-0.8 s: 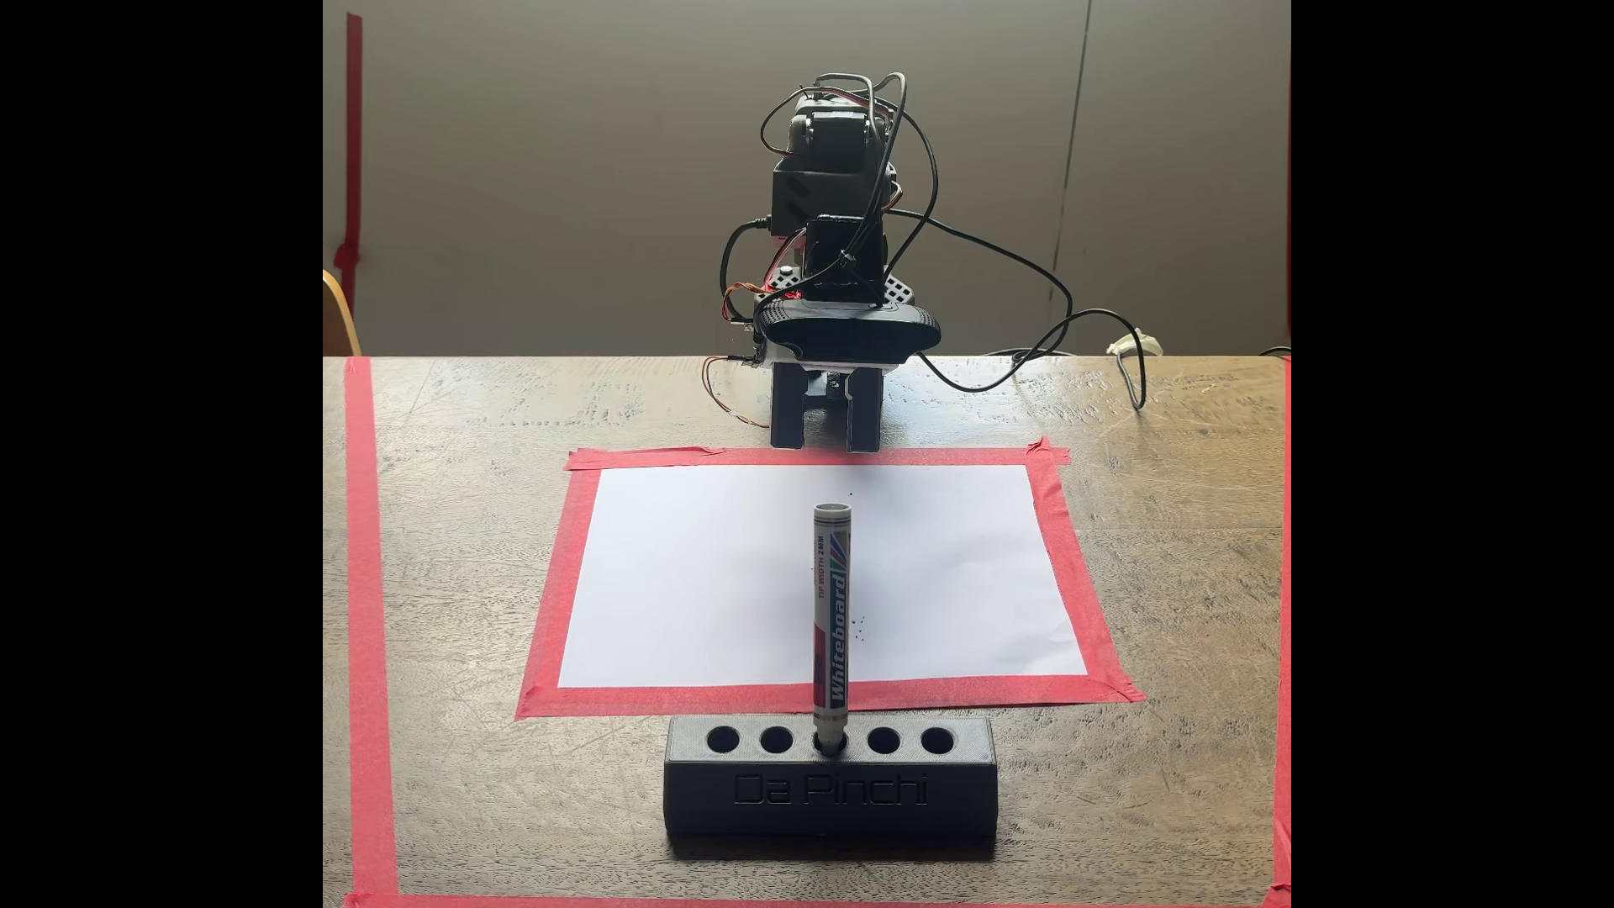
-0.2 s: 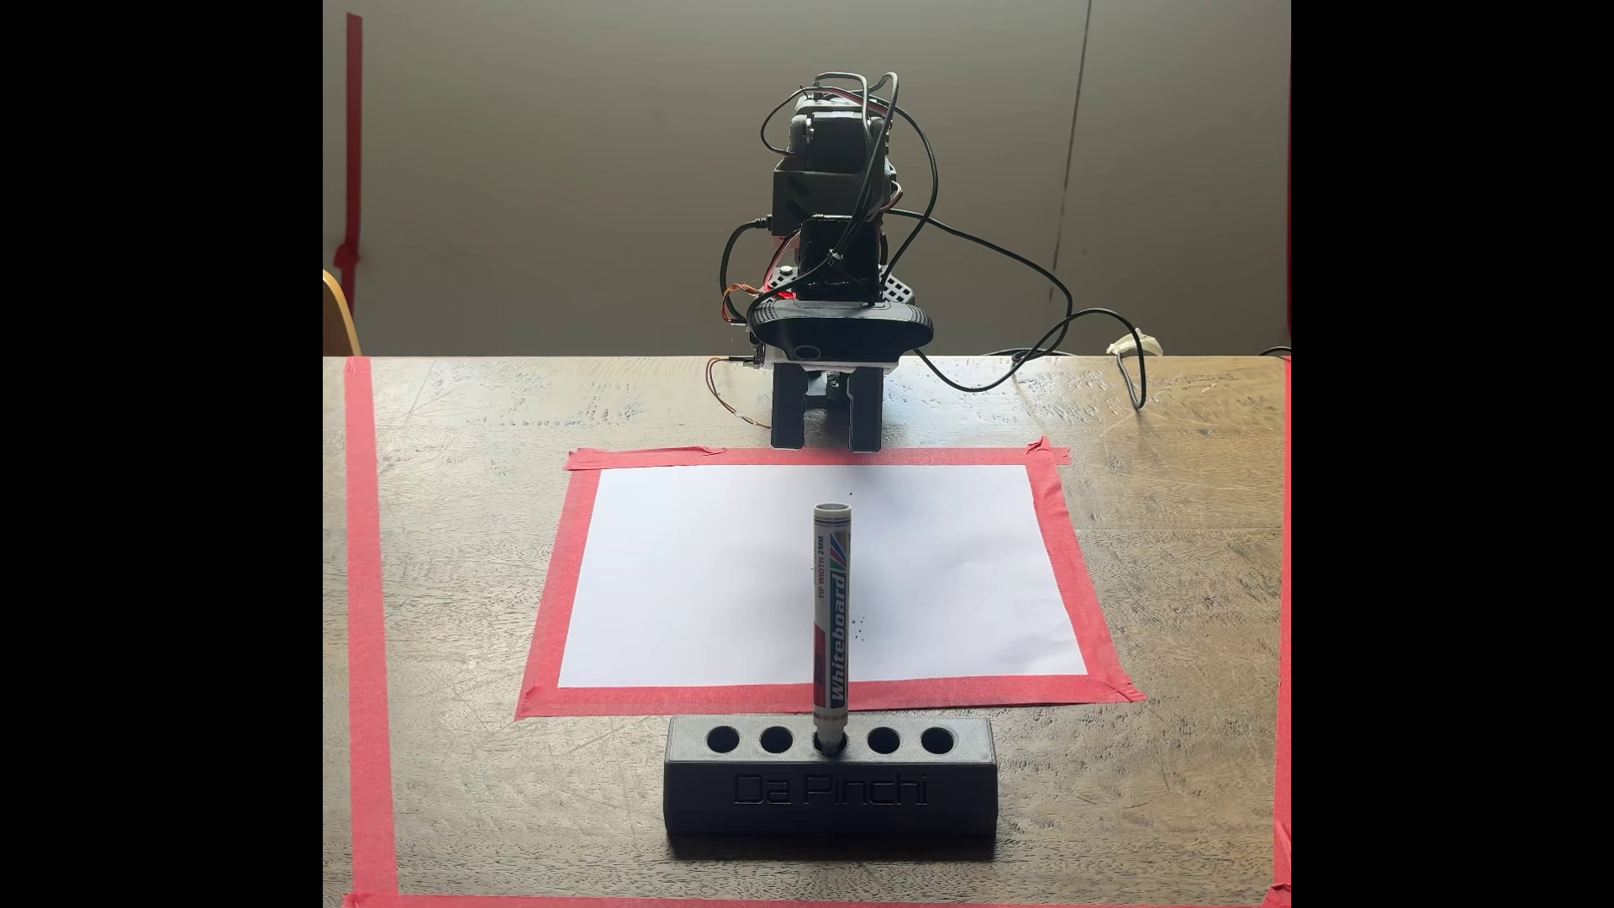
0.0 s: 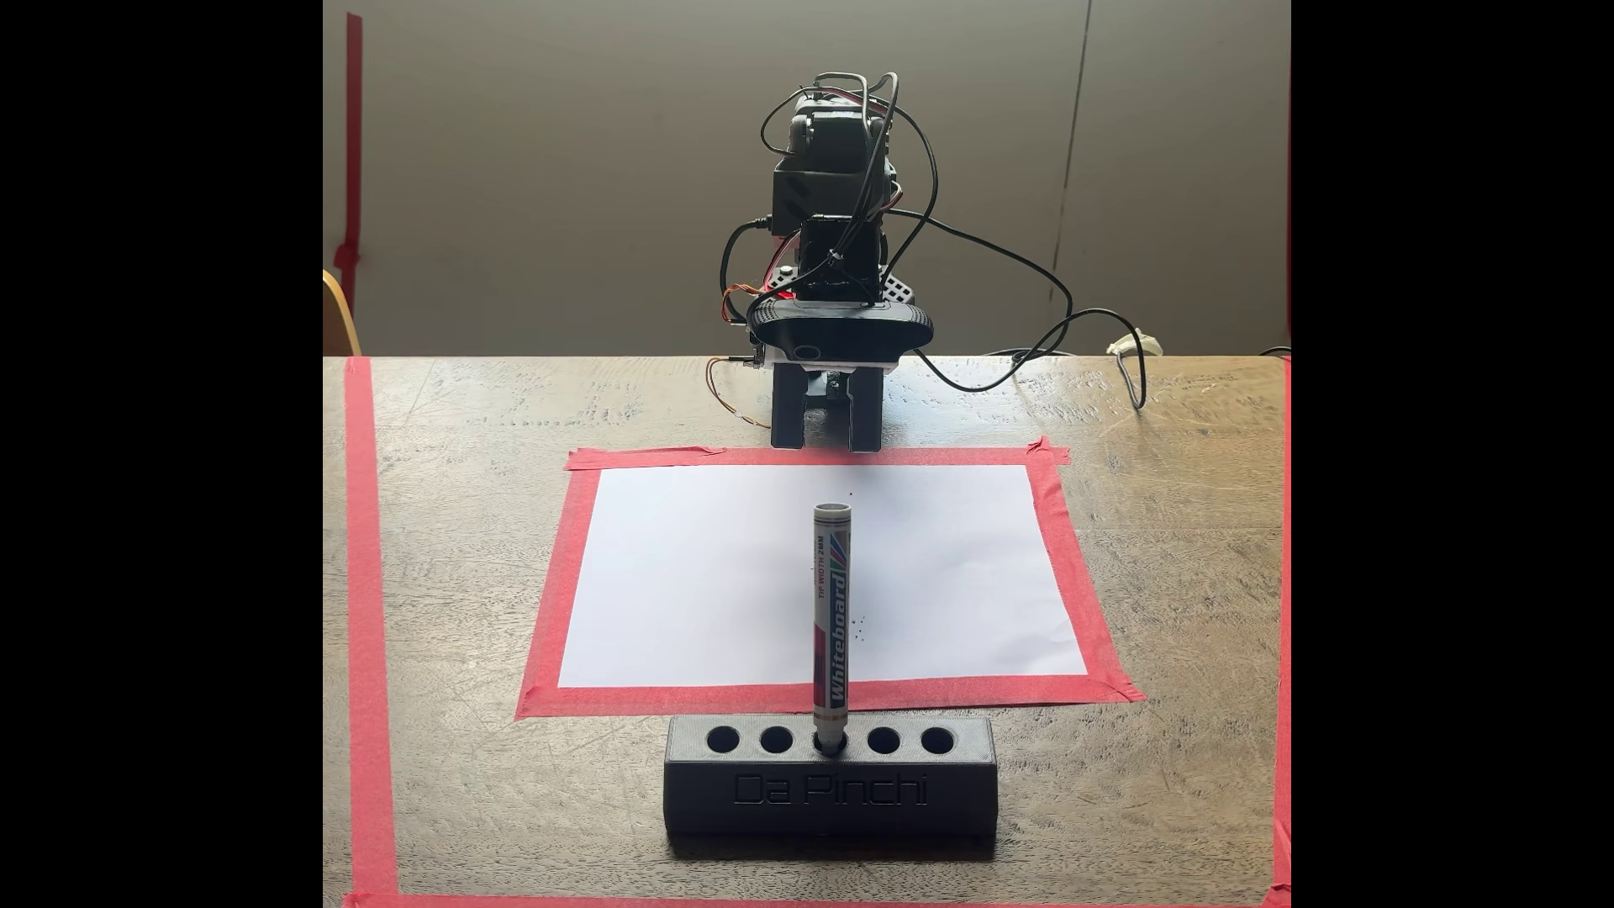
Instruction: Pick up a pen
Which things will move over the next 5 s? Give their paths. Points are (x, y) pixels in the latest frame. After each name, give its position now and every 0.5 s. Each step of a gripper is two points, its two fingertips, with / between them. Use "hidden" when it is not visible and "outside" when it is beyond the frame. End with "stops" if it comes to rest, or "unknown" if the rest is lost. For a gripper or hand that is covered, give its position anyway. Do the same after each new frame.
black two-finger robot gripper: (787, 444)/(865, 449) (785, 444)/(863, 449) (784, 436)/(861, 441) (781, 393)/(865, 400) (768, 382)/(864, 389) (744, 467)/(843, 473) (721, 552)/(822, 557) (741, 548)/(843, 553) (772, 552)/(873, 552) (765, 548)/(864, 550) (759, 545)/(858, 547)

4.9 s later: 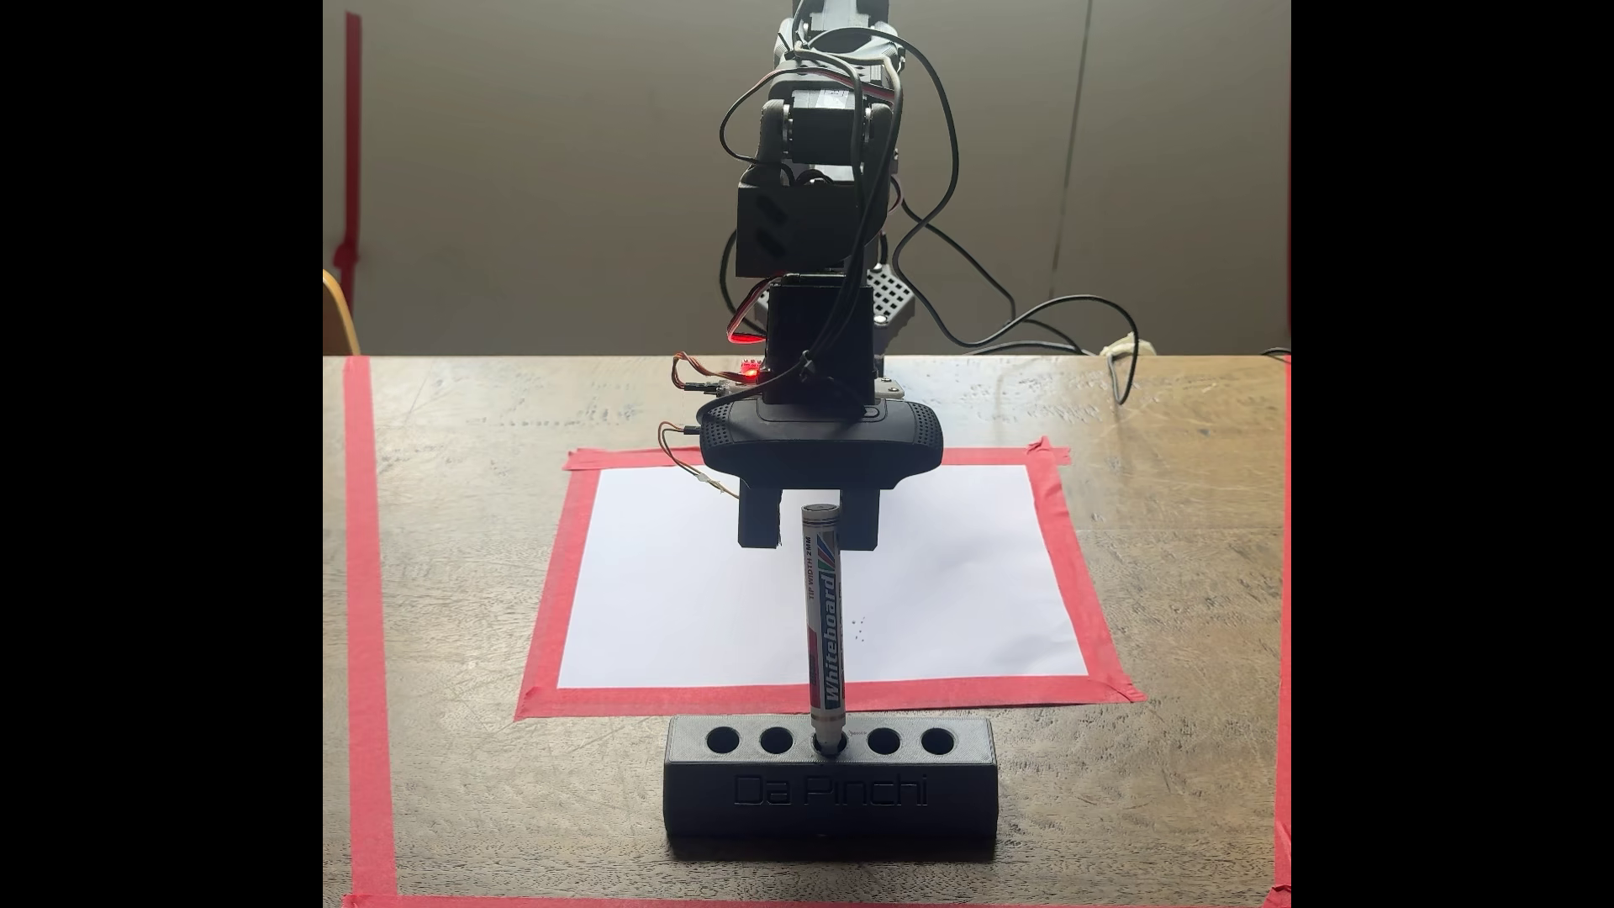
whiteboard marker pen: (825, 633) (826, 633) (827, 633) (827, 633) (827, 633) (827, 631) (826, 624) (825, 618) (821, 545) (818, 471) (820, 453)
black two-finger robot gripper: (759, 545)/(857, 547) (761, 545)/(860, 547) (764, 545)/(863, 547) (776, 545)/(863, 546) (787, 545)/(863, 545) (794, 542)/(862, 542) (791, 535)/(860, 536) (789, 527)/(857, 530) (788, 458)/(854, 460) (787, 390)/(851, 390) (790, 376)/(853, 376)

